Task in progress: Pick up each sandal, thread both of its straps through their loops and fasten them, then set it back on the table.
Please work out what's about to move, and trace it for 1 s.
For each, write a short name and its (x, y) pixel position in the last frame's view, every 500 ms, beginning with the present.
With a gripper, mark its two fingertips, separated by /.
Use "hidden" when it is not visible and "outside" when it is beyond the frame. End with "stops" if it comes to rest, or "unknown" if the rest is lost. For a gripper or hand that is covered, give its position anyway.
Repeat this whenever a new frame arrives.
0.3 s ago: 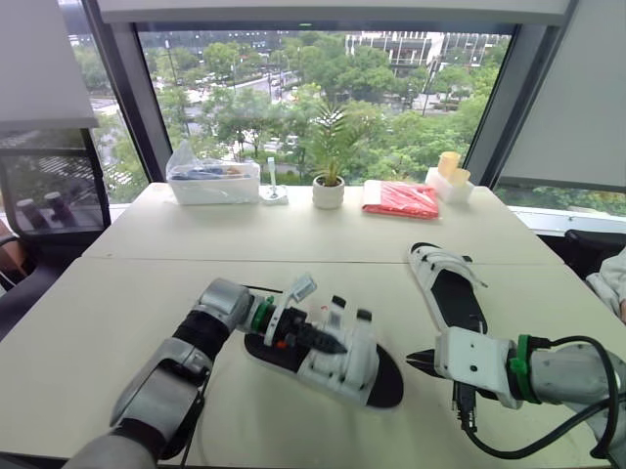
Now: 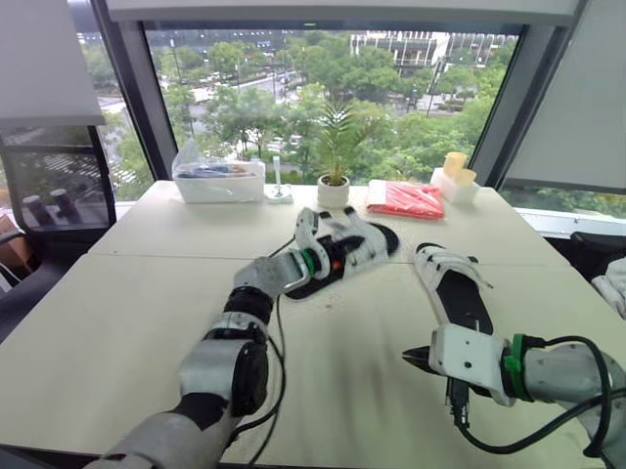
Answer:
white sandal with black insole: (343, 254) (306, 270) (301, 277)
left gripper: (365, 240)/(363, 237) (331, 239)/(327, 237) (328, 241)/(322, 235)
right gripper: (402, 357)/(402, 353) (391, 356)/(391, 351) (387, 359)/(387, 354)

